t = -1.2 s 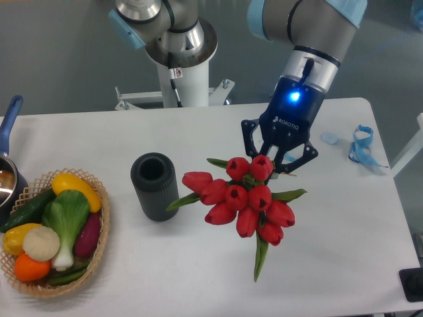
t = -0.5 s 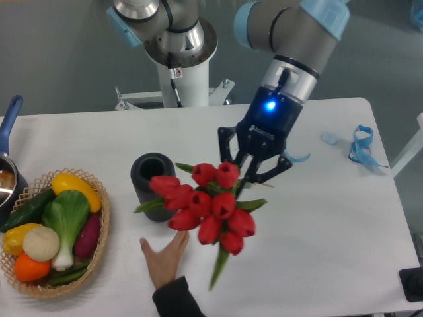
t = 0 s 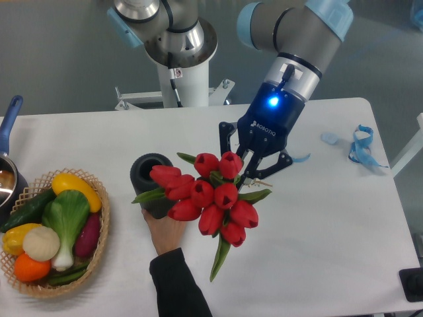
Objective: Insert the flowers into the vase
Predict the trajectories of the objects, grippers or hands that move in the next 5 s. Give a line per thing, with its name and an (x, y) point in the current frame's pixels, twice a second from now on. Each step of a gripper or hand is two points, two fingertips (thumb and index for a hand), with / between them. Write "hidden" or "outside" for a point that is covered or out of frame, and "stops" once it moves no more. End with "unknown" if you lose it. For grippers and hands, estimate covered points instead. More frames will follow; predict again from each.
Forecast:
red tulip bouquet: (209, 198) (206, 190) (161, 184) (129, 150) (122, 145) (120, 152) (119, 162) (123, 185) (124, 201) (127, 204) (131, 205)
dark gray ribbed vase: (155, 187) (152, 220) stops
human hand: (143, 209)/(181, 199) (137, 243)/(181, 217) outside outside outside outside outside outside outside outside outside
gripper: (237, 194)/(228, 189) (233, 189)/(224, 184) (196, 194)/(188, 187) (136, 173)/(131, 164) (128, 164)/(123, 155) (131, 173)/(125, 164) (134, 184)/(129, 176) (138, 200)/(133, 192) (137, 210)/(129, 198) (156, 218)/(134, 183) (186, 211)/(160, 180)

